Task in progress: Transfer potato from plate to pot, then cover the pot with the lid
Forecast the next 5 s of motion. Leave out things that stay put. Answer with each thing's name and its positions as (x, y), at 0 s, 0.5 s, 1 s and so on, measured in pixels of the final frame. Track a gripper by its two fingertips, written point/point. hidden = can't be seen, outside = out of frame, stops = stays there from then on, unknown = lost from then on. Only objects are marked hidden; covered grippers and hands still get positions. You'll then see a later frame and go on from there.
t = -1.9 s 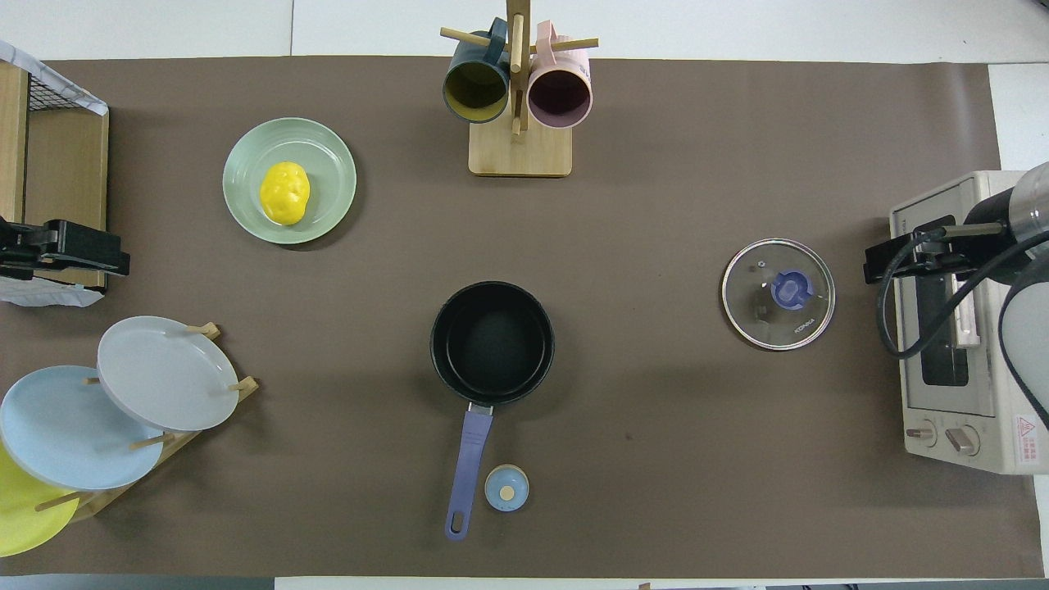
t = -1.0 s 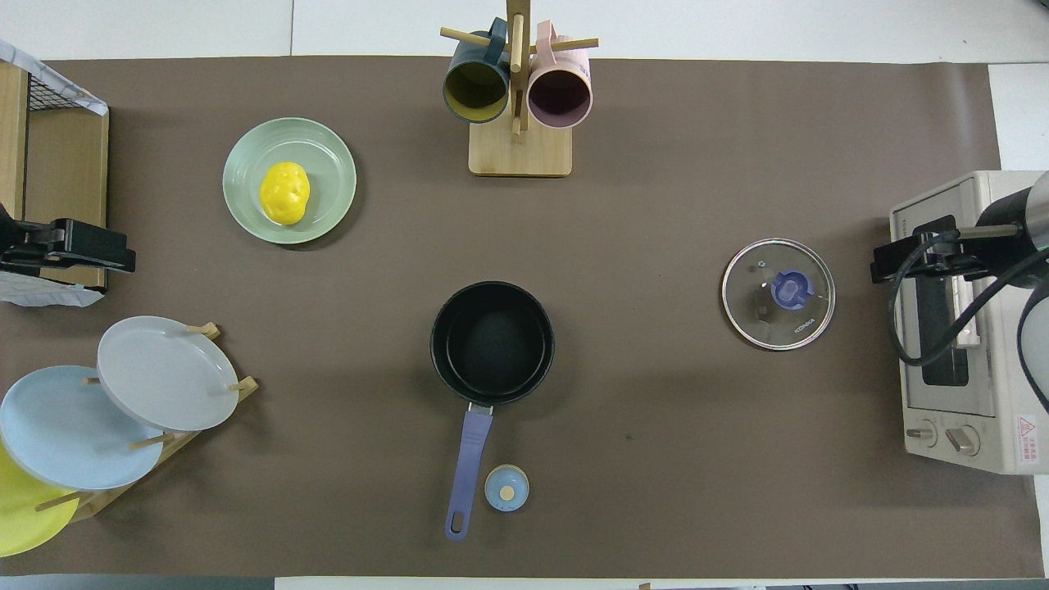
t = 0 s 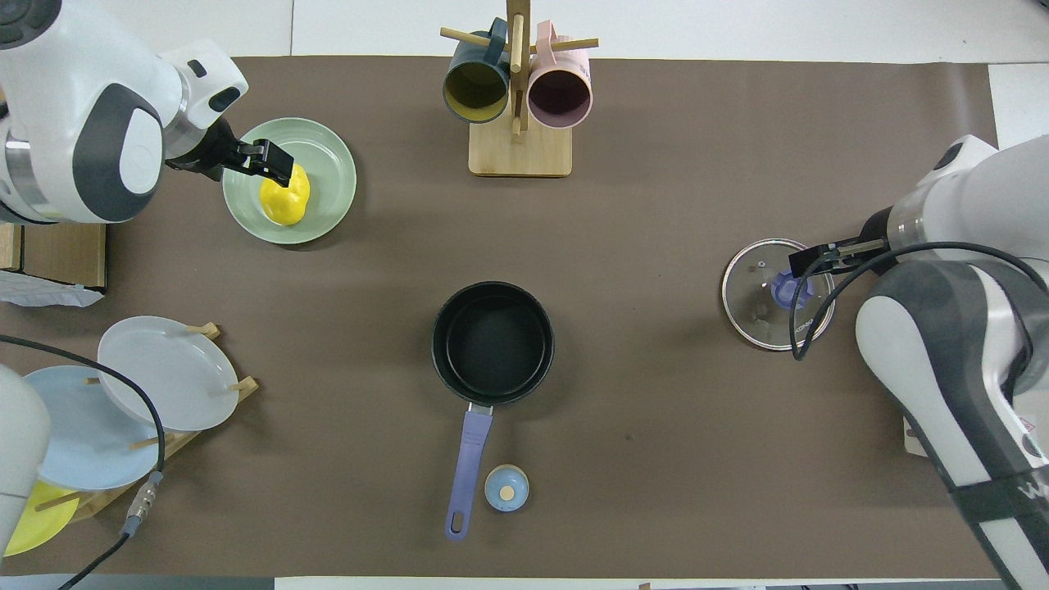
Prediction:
yellow potato: (285, 193) (285, 194) (283, 195) (275, 198) (274, 200) (280, 196) (347, 228) (474, 322) (489, 344) (493, 357) (496, 367)
glass lid with blue knob: (779, 293) (779, 293) (779, 293) (779, 293) (779, 293) (779, 293) (779, 293) (777, 293) (781, 290) (761, 280) (733, 282)
robot's left gripper: (281, 176)/(218, 172) (280, 166)/(223, 159) (291, 174)/(235, 166) (296, 181)/(246, 173) (291, 185)/(256, 178) (280, 167)/(242, 163) (362, 197)/(316, 200) (497, 298)/(454, 298) (508, 319)/(468, 318) (509, 336)/(471, 334) (514, 348)/(476, 345)
robot's right gripper: (869, 257)/(799, 268) (813, 271)/(755, 287) (812, 278)/(755, 295) (819, 280)/(762, 295) (810, 288)/(764, 300) (810, 287)/(764, 300) (810, 284)/(764, 296) (806, 284)/(767, 295) (810, 282)/(770, 293) (795, 264)/(749, 277) (767, 266)/(719, 279)

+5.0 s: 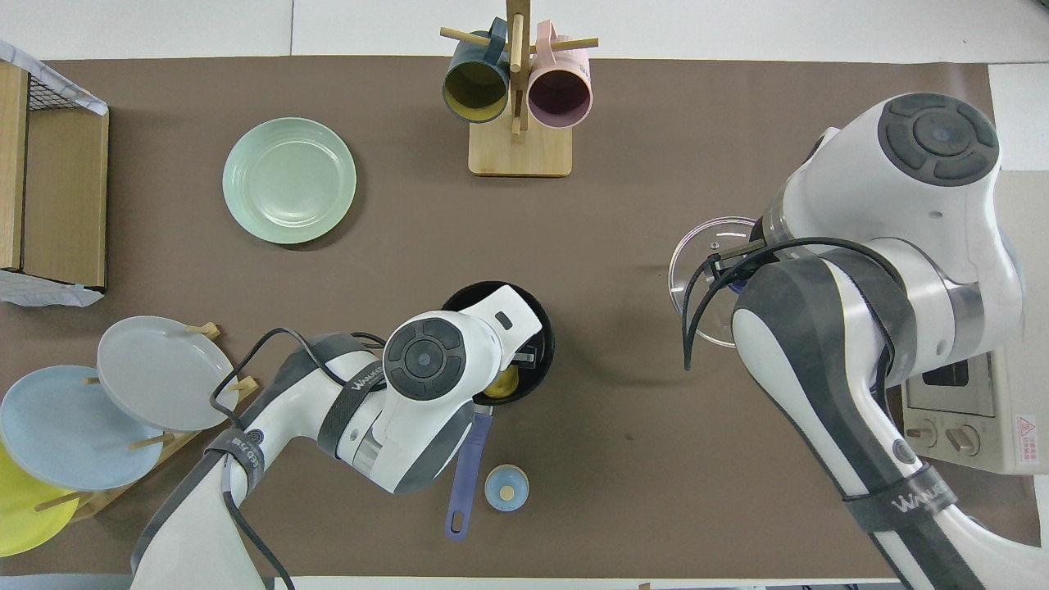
glass lid with blue knob: (734, 282) (720, 285) (708, 287) (635, 292) (504, 317) hidden hidden hidden hidden hidden (493, 336)
robot's left gripper: (514, 348)/(476, 345) (513, 348)/(472, 343) (485, 312)/(418, 310) (237, 242)/(156, 245) (113, 261)/(32, 256) (92, 287)/(6, 281) (58, 275)/outside (114, 263)/(24, 258) (112, 271)/(24, 264) (113, 272)/(23, 272) (113, 271)/(23, 273)
robot's right gripper: (769, 266)/(721, 279) (754, 268)/(707, 282) (744, 271)/(697, 285) (673, 278)/(623, 289) (533, 315)/(483, 325) (513, 319)/(466, 326) (505, 332)/(459, 339) stops

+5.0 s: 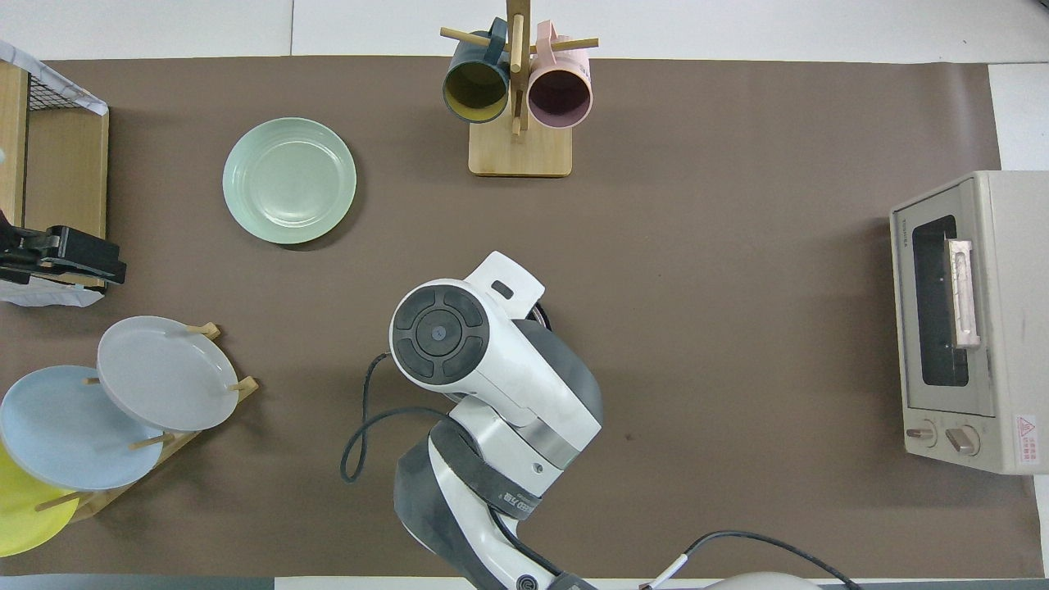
robot's right gripper: (506, 339)/(461, 345) (508, 332)/(463, 339) (512, 331)/(467, 339) (514, 334)/(469, 340) (519, 340)/(474, 344) (525, 340)/(480, 344) (524, 340)/(479, 344) (521, 339)/(475, 343) (513, 338)/(468, 343) (519, 338)/(464, 345) (561, 308)/(492, 311)

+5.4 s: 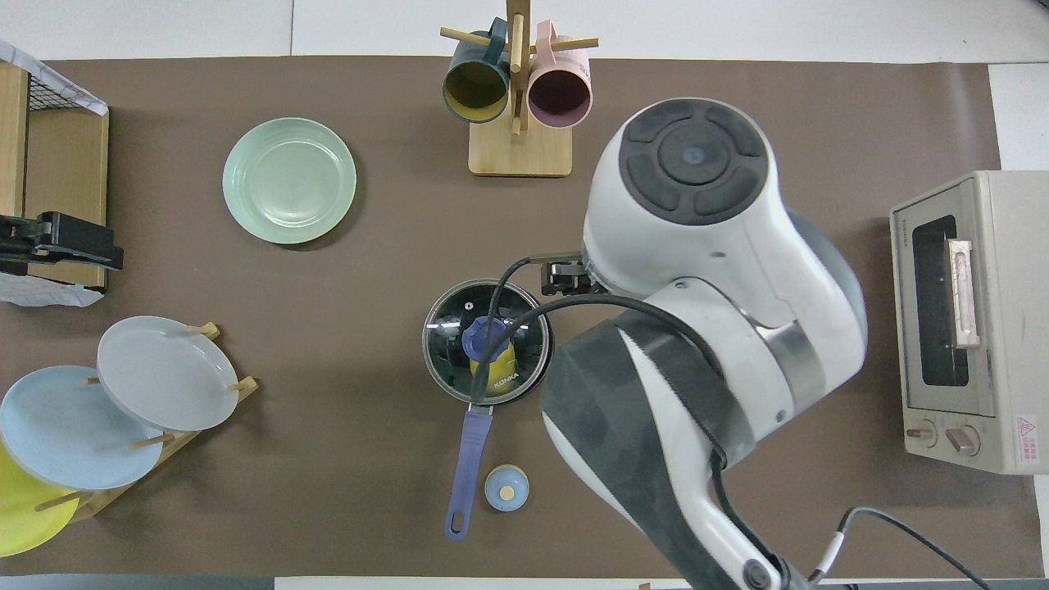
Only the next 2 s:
robot's right gripper: (655, 287)/(575, 289) (802, 272)/(712, 281) (917, 276)/(824, 282) (946, 272)/(854, 280) (964, 272)/(873, 276)

